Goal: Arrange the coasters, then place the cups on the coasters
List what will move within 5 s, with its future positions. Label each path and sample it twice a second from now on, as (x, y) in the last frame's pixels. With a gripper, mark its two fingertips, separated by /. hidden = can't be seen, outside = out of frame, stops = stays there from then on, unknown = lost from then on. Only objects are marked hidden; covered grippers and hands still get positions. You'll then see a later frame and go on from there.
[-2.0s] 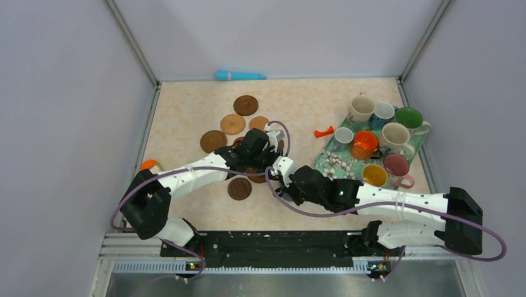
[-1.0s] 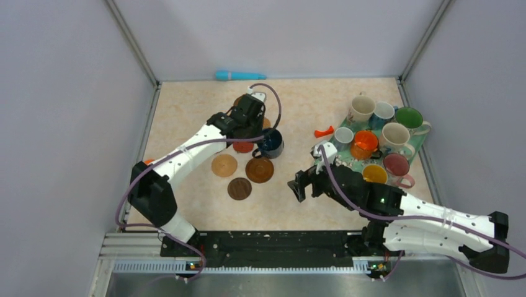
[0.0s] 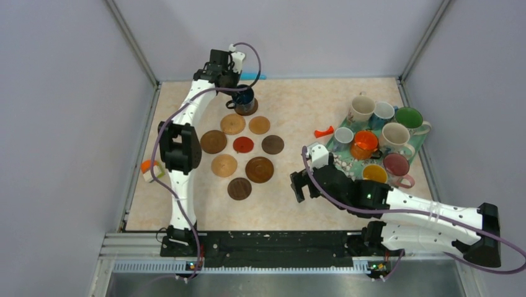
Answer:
robot's left gripper: (234, 91)/(234, 91) (231, 92)/(231, 92) (234, 92)/(234, 92) (234, 93)/(234, 93) (234, 93)/(234, 93) (234, 93)/(235, 93) (233, 89)/(236, 90) (227, 83)/(243, 83) (224, 91)/(243, 91) (215, 142)/(235, 143) (207, 147)/(229, 147)
robot's right gripper: (292, 184)/(315, 171) (288, 183)/(311, 170) (288, 183)/(311, 170) (288, 183)/(311, 169) (288, 183)/(311, 169) (288, 182)/(311, 169) (288, 182)/(311, 169) (289, 179)/(313, 167) (311, 141)/(336, 138) (341, 111)/(355, 110) (343, 103)/(359, 100)

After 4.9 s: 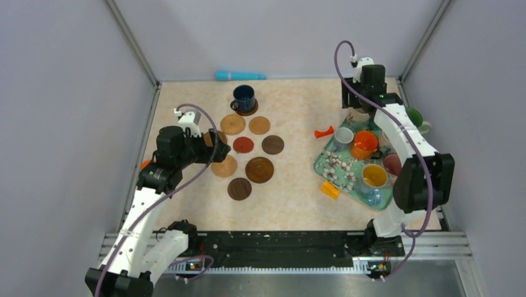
cream patterned mug: (361, 110) (361, 110) (361, 110) (359, 108) (341, 109) (308, 113) (283, 133) (278, 143) (278, 146) (277, 152) (258, 147)
robot's left gripper: (208, 147)/(229, 147) (206, 146)/(228, 146) (206, 146)/(228, 147) (206, 146)/(228, 146) (205, 147)/(227, 146) (210, 148)/(230, 146) (233, 112)/(248, 115) (265, 127)/(276, 133) (271, 138)/(274, 140) (270, 142)/(271, 142) (252, 131)/(253, 131)
robot's right gripper: (344, 101)/(360, 99) (344, 109)/(355, 107) (349, 108)/(351, 108) (351, 108)/(352, 108) (345, 97)/(346, 97) (301, 111)/(301, 110) (280, 152)/(280, 151) (277, 158)/(277, 157) (278, 160)/(278, 160) (274, 163)/(274, 160) (278, 176)/(285, 152)

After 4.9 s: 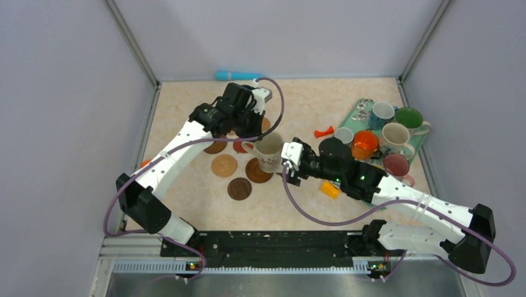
cream patterned mug: (269, 153) (228, 131) (203, 131) (206, 128) stops
robot's left gripper: (260, 137)/(260, 137) (217, 117)/(217, 117) (192, 121)/(192, 121) (193, 118)/(193, 118) (195, 118)/(196, 118) (197, 121)/(197, 121) (194, 120)/(203, 120) (189, 113)/(210, 110) (213, 111)/(233, 113) (221, 146)/(240, 153) (209, 148)/(231, 153)
robot's right gripper: (277, 172)/(282, 150) (283, 176)/(297, 149) (283, 176)/(296, 150) (283, 178)/(296, 152) (284, 178)/(297, 152) (284, 178)/(297, 152) (284, 177)/(297, 152) (288, 164)/(309, 149) (299, 153)/(322, 143) (346, 126)/(360, 124) (376, 125)/(390, 126)

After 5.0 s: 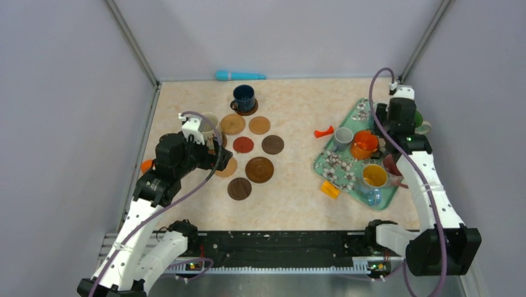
mug with green interior: (409, 122) (409, 122) (409, 122) (409, 122) (409, 122) (410, 120) (408, 116) (398, 103) (382, 90) (351, 102) (310, 125)
robot's left gripper: (209, 148)/(231, 153) (209, 148)/(231, 153) (208, 148)/(231, 153) (207, 148)/(230, 152) (206, 148)/(229, 152) (206, 148)/(229, 152) (206, 148)/(229, 152) (206, 148)/(229, 152) (205, 147)/(228, 151) (222, 136)/(241, 140) (237, 114)/(253, 118)
robot's right gripper: (379, 125)/(392, 127) (385, 107)/(396, 109) (403, 100)/(413, 103) (398, 109)/(407, 114) (403, 111)/(405, 113) (407, 113)/(407, 113) (404, 108)/(405, 108) (402, 89)/(402, 89) (378, 77)/(379, 77) (345, 97)/(346, 97) (307, 133)/(308, 133)

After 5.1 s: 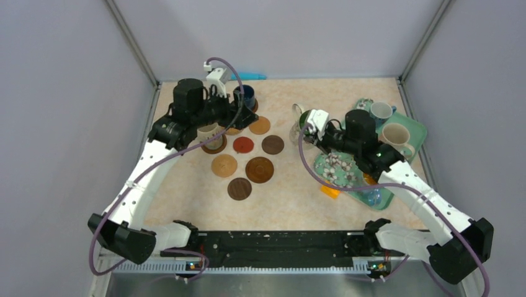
mug with green interior: (304, 128) (293, 137) (290, 139) (288, 140) (284, 142) (263, 128) (243, 116) (234, 108) stops
robot's left gripper: (242, 113)/(258, 116) (273, 123)/(286, 127) (274, 134)/(284, 136) (276, 138)/(278, 138) (272, 139)/(272, 139) (248, 121)/(248, 121) (222, 107)/(222, 107) (221, 104)/(221, 104) (220, 106)/(220, 106) (217, 108)/(217, 108) (216, 108)/(216, 108)
robot's right gripper: (304, 136)/(304, 135) (289, 146)/(289, 146) (283, 149)/(283, 149) (279, 150)/(280, 149) (274, 155)/(279, 143) (280, 163)/(296, 138) (289, 162)/(308, 140) stops

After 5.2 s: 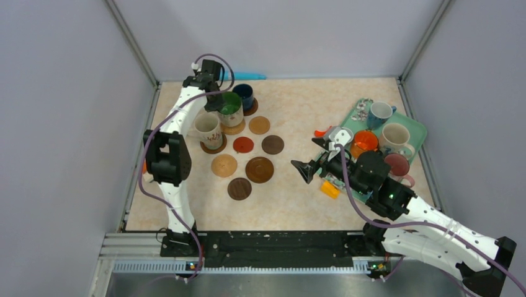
robot's left gripper: (216, 109)/(217, 109) (217, 110)/(217, 110) (218, 112)/(218, 111) (218, 112)/(218, 112) (217, 112)/(217, 111) (217, 112)/(217, 112) (217, 112)/(218, 112) (217, 113)/(218, 113) (215, 112)/(219, 111) (215, 109)/(221, 106) (213, 89)/(222, 86)

